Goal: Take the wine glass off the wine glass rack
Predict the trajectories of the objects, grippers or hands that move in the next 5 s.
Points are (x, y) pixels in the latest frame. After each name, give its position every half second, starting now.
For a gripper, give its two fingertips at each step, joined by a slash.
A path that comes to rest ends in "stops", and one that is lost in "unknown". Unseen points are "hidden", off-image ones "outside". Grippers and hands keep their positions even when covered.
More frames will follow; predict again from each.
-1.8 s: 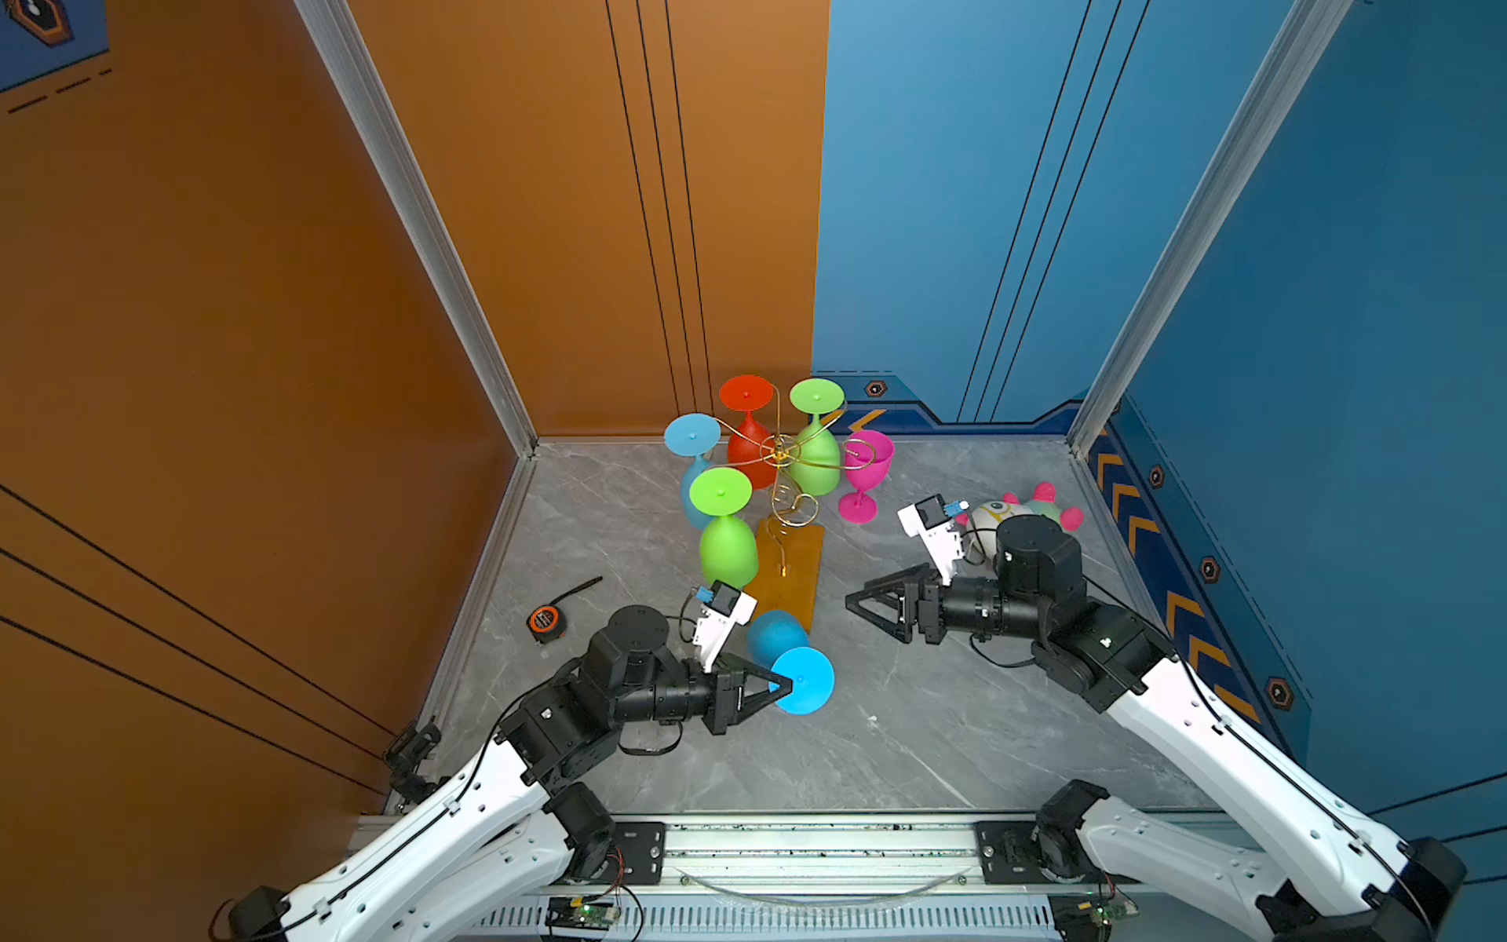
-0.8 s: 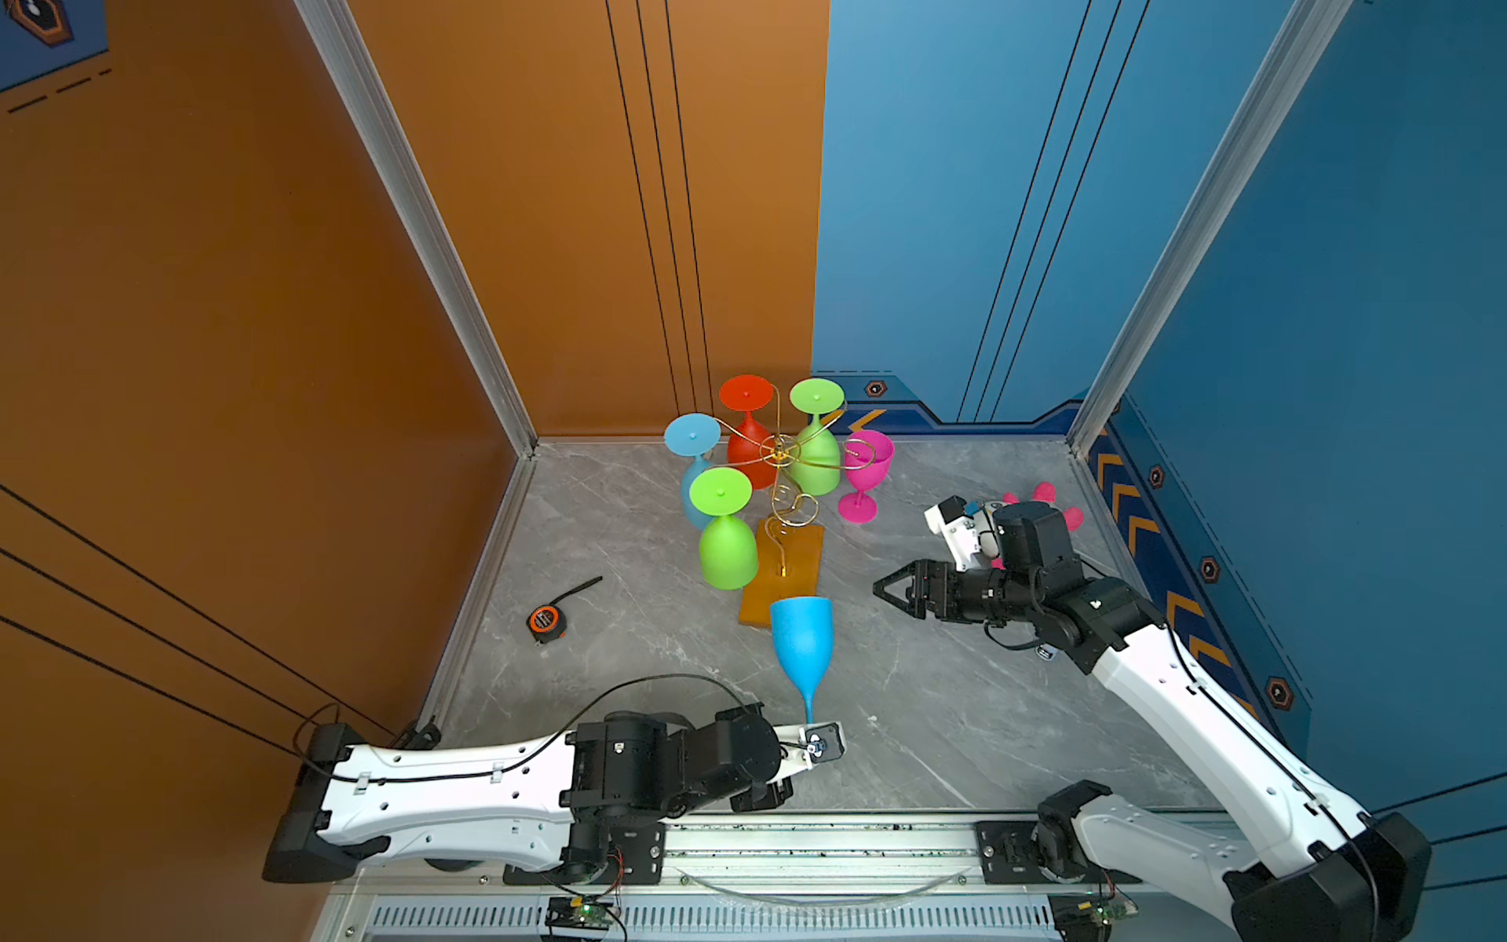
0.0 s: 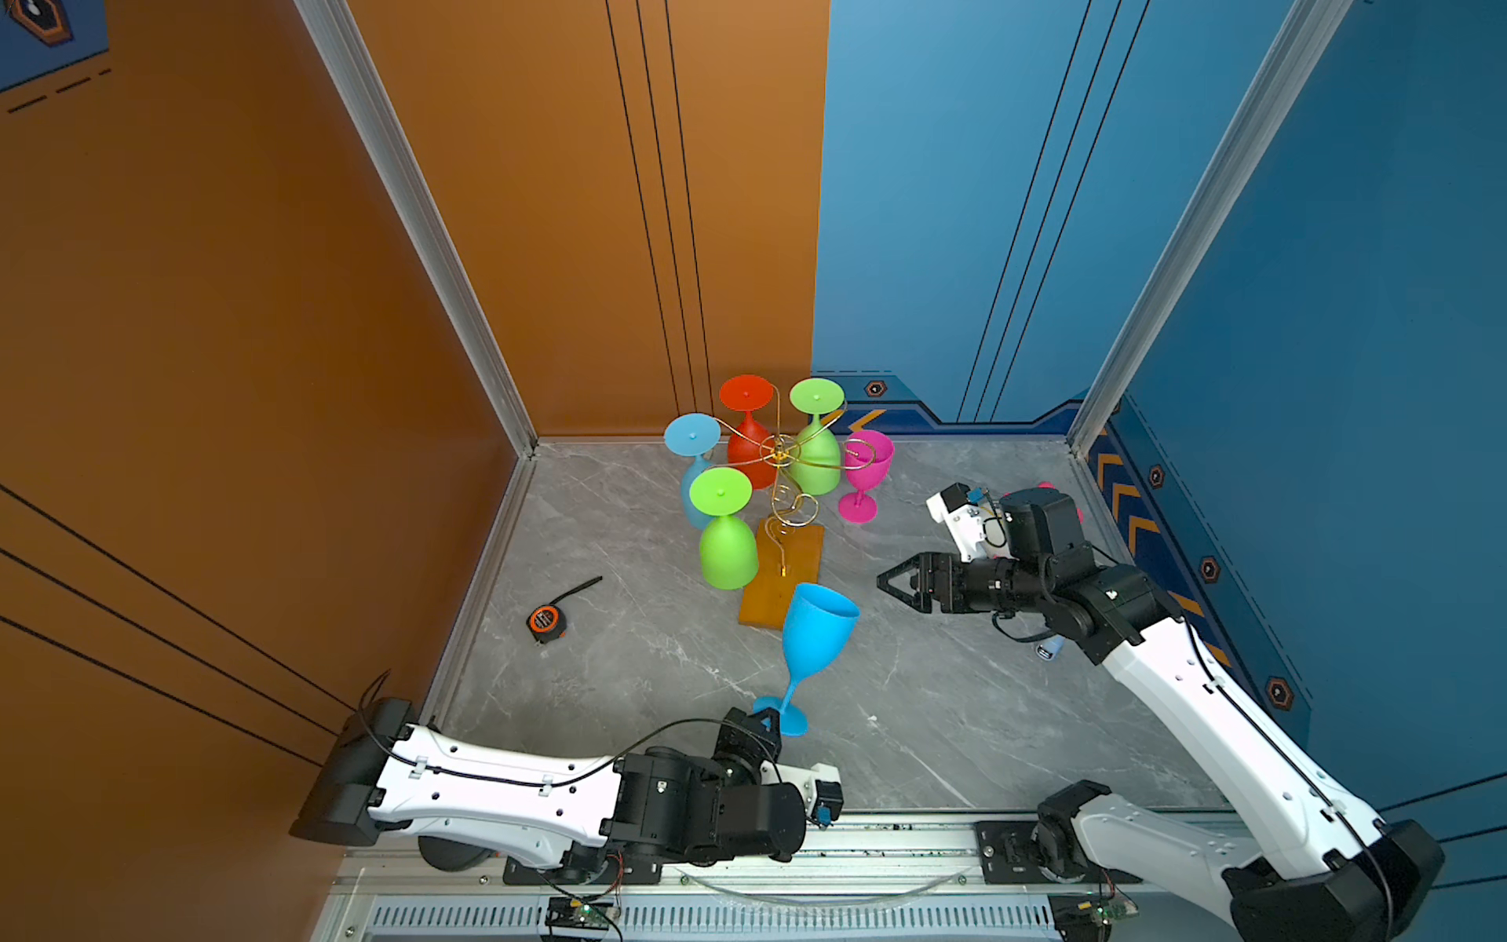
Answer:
blue plastic wine glass: (808, 652) (808, 645) (805, 643) (808, 643) (810, 643) (853, 602) (901, 556) (925, 531) (921, 499) (911, 484) (907, 478)
robot's left gripper: (774, 712)/(773, 714) (767, 700)/(766, 702) (763, 695)/(762, 696) (760, 689)/(758, 691) (763, 684)/(757, 691) (769, 670)/(761, 710) (672, 618)/(724, 675) (617, 598)/(684, 630) (584, 600)/(654, 614) stops
robot's right gripper: (879, 582)/(910, 583) (860, 597)/(883, 595) (845, 609)/(859, 606) (845, 613)/(848, 613) (848, 613)/(849, 613) (897, 583)/(898, 583) (945, 539)/(946, 539) (959, 512)/(960, 512) (956, 475)/(957, 475) (939, 465)/(940, 465) (937, 454)/(938, 454)

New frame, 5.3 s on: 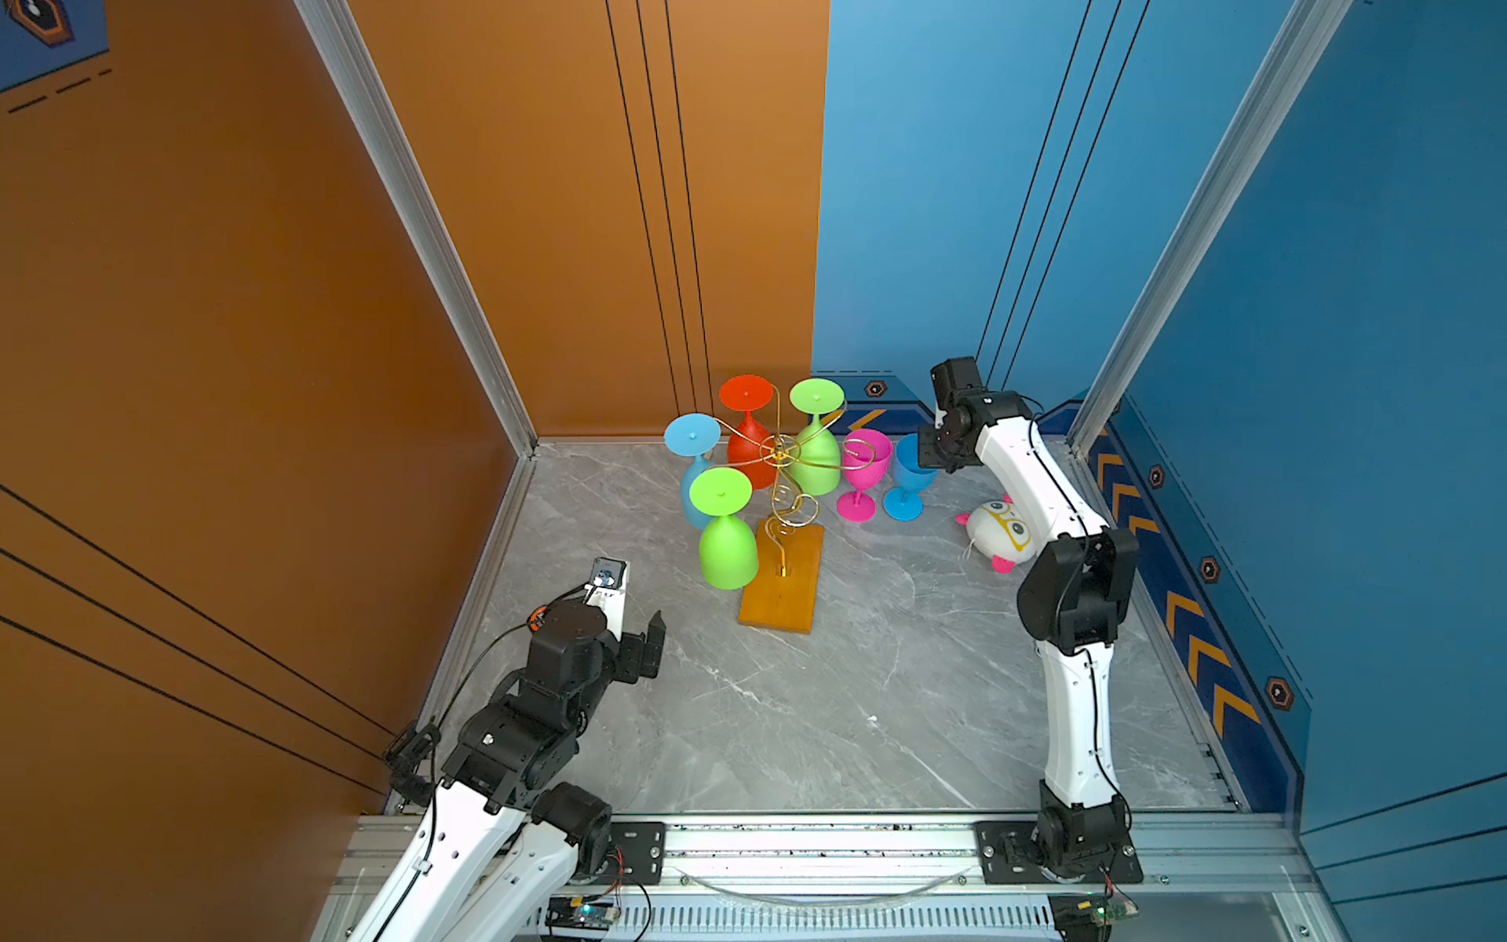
robot's left gripper: (589, 601)/(658, 615) (589, 600)/(658, 615) (589, 600)/(658, 615) (586, 588)/(657, 596) (588, 538)/(662, 542) (646, 522)/(701, 513) (684, 520)/(716, 507) (695, 509)/(715, 499) (703, 501)/(712, 496) stops
robot's right gripper: (940, 456)/(941, 456) (939, 454)/(944, 454) (934, 454)/(953, 454) (931, 439)/(986, 437) (919, 493)/(970, 493) (896, 529)/(943, 523) (899, 550)/(945, 543) stops

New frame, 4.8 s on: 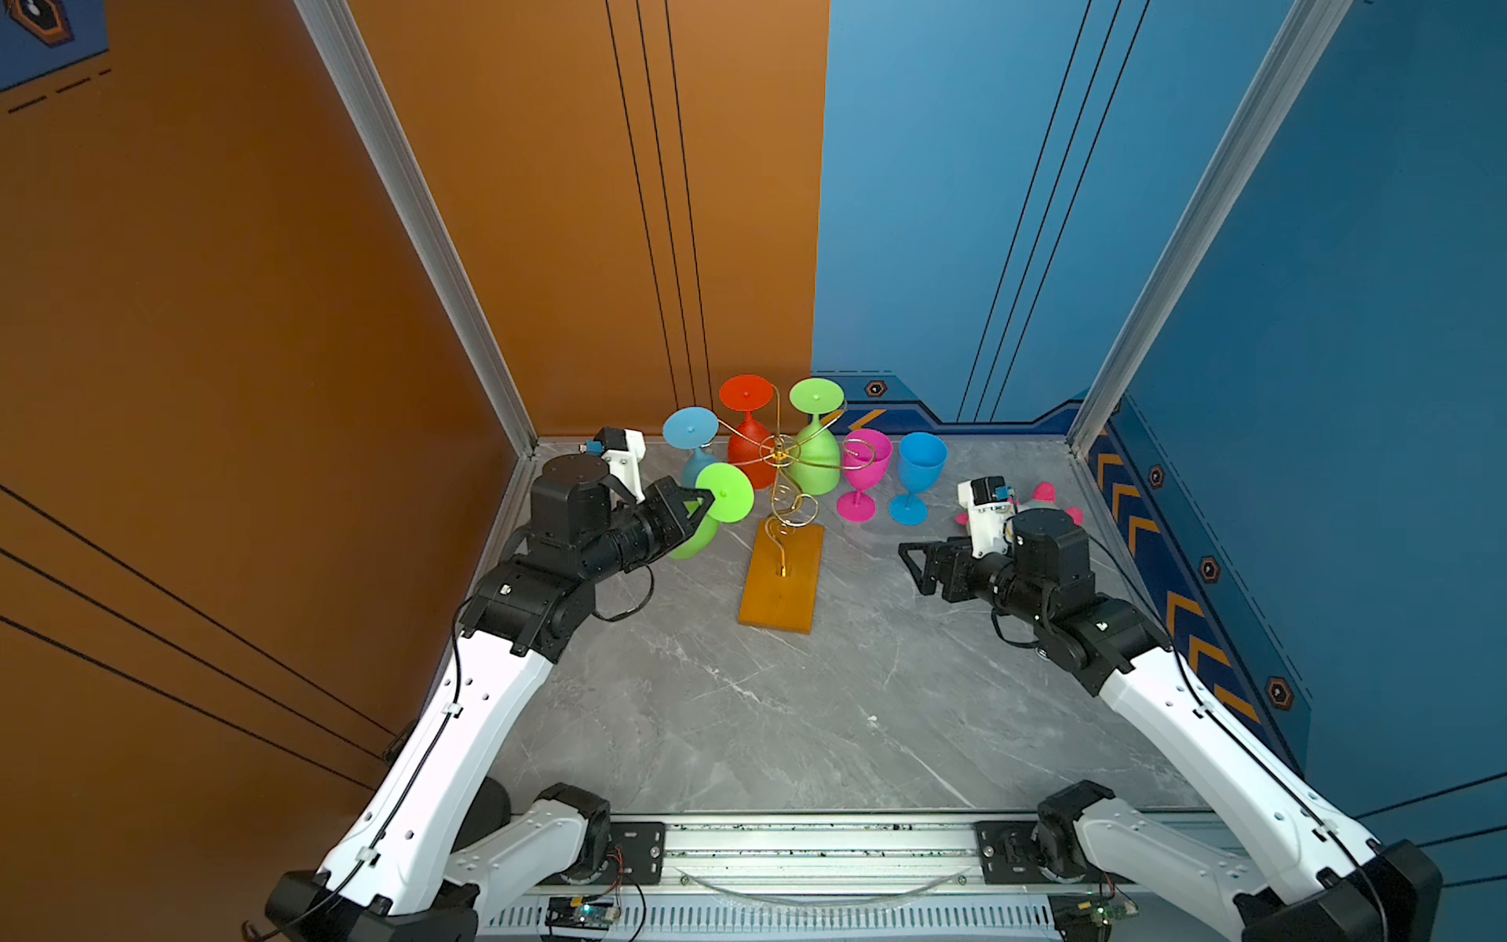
green plastic wine glass: (709, 511) (704, 509) (699, 506) (709, 496) (726, 498) (737, 519) (728, 557) (714, 593) (745, 621) (778, 636) (796, 625)
robot's left gripper: (708, 496)/(710, 495) (702, 488)/(703, 487) (696, 483)/(697, 482) (704, 468)/(705, 466) (730, 476)/(732, 474) (734, 492)/(735, 491) (722, 550)/(723, 549) (730, 612)/(732, 612) (762, 674)/(764, 676) (768, 708)/(768, 711) (765, 685)/(764, 687)
robot's right gripper: (901, 548)/(946, 543) (902, 548)/(947, 543) (903, 548)/(948, 543) (904, 549)/(949, 543) (906, 549)/(951, 543) (908, 550)/(953, 545) (898, 570)/(943, 562) (878, 586)/(922, 577) (863, 591)/(905, 581) (856, 578)/(892, 570) (834, 575)/(864, 570)

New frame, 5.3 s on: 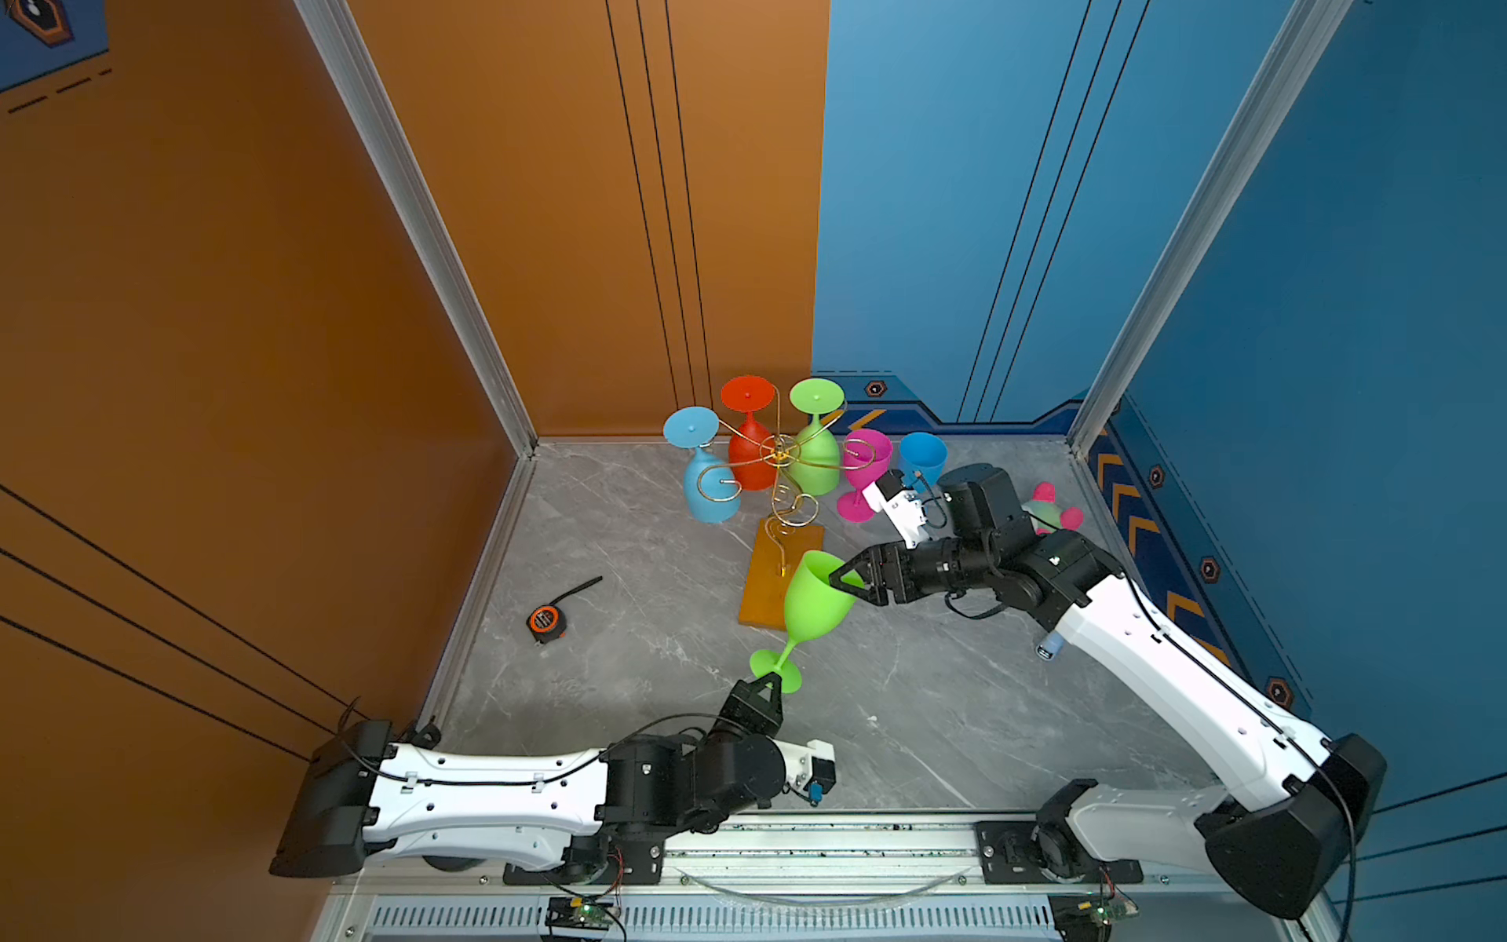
green plastic wine glass: (805, 615) (813, 614) (820, 613) (841, 601) (868, 579) (873, 552) (868, 526) stops
robot's left gripper: (776, 677)/(775, 678) (781, 671)/(780, 673) (783, 664)/(777, 674) (777, 646)/(773, 678) (721, 595)/(760, 649) (639, 560)/(707, 593) (591, 556)/(660, 558) (577, 560)/(644, 553) stops
robot's right gripper: (831, 581)/(856, 575) (842, 580)/(850, 578) (848, 583)/(850, 582) (874, 572)/(876, 571) (903, 551)/(904, 551) (900, 522)/(901, 521) (890, 495)/(891, 495) (885, 488)/(886, 488) (889, 484)/(891, 484) (883, 483)/(895, 481) (875, 469)/(918, 465)

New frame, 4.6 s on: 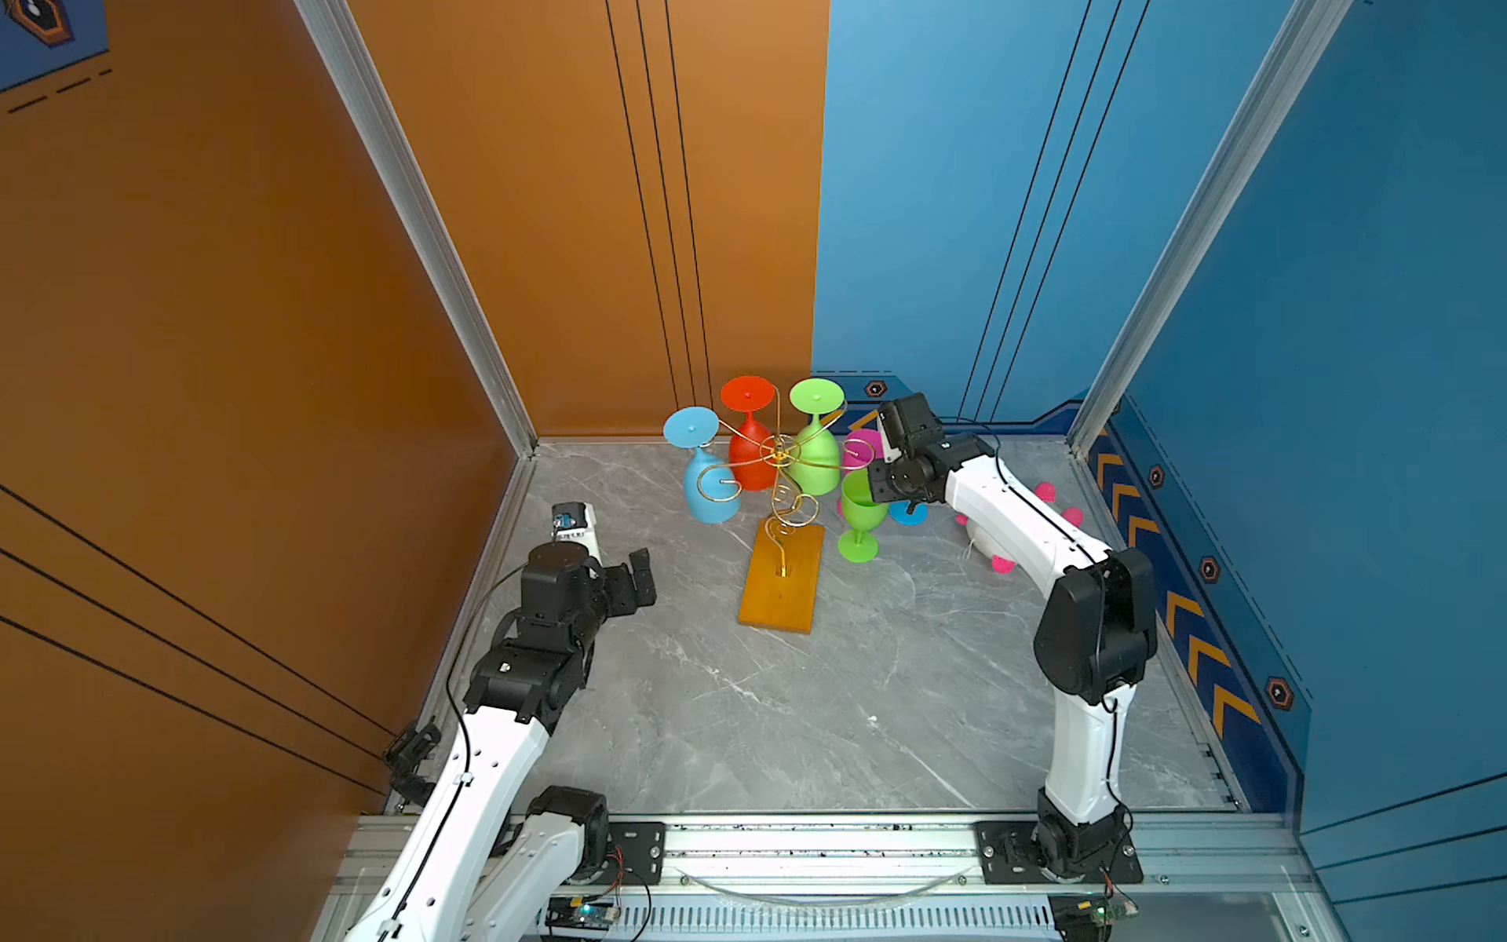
robot's left gripper: (579, 562)/(645, 553) (579, 559)/(642, 546) (574, 489)/(616, 462) (615, 449)/(636, 422) (662, 445)/(677, 423) (671, 447)/(680, 433) (675, 439)/(679, 433) (677, 426)/(678, 424) (677, 423)/(678, 421) (678, 421)/(678, 420) (691, 425)/(691, 423)
robot's right gripper: (880, 483)/(896, 480) (883, 460)/(932, 456) (917, 512)/(966, 514) (932, 554)/(978, 555) (944, 564)/(991, 563) stops

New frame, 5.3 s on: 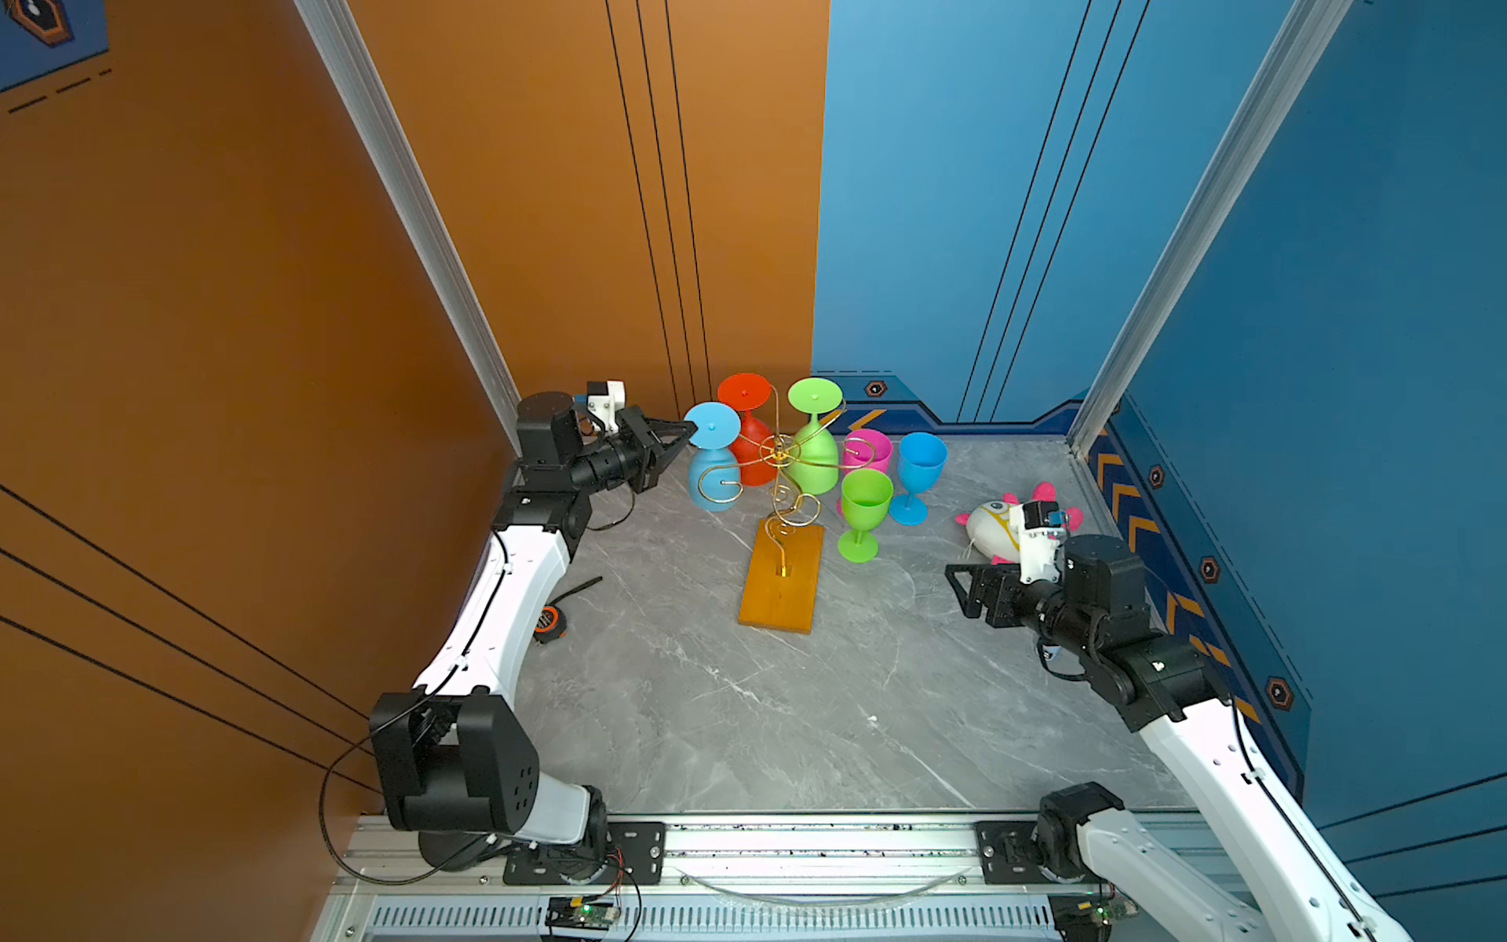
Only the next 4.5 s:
light blue plastic wine glass: (713, 457) (718, 469) (709, 473) (673, 471) (647, 512) (675, 559) (708, 604) (761, 620) (797, 621) (817, 625)
robot's left gripper: (695, 428)/(696, 426) (698, 441)/(698, 439) (684, 447)/(684, 445) (649, 450)/(649, 448) (627, 495)/(628, 493) (651, 545)/(652, 544) (715, 602)/(717, 602) (784, 663)/(786, 665) (817, 684)/(817, 687) (814, 697)/(814, 699)
robot's right gripper: (948, 570)/(995, 570) (949, 569)/(997, 569) (949, 569)/(997, 569) (948, 570)/(995, 570) (945, 571)/(991, 571) (933, 577)/(979, 576) (924, 581)/(969, 580) (922, 587)/(969, 587) (920, 591)/(967, 590) (918, 578)/(964, 574)

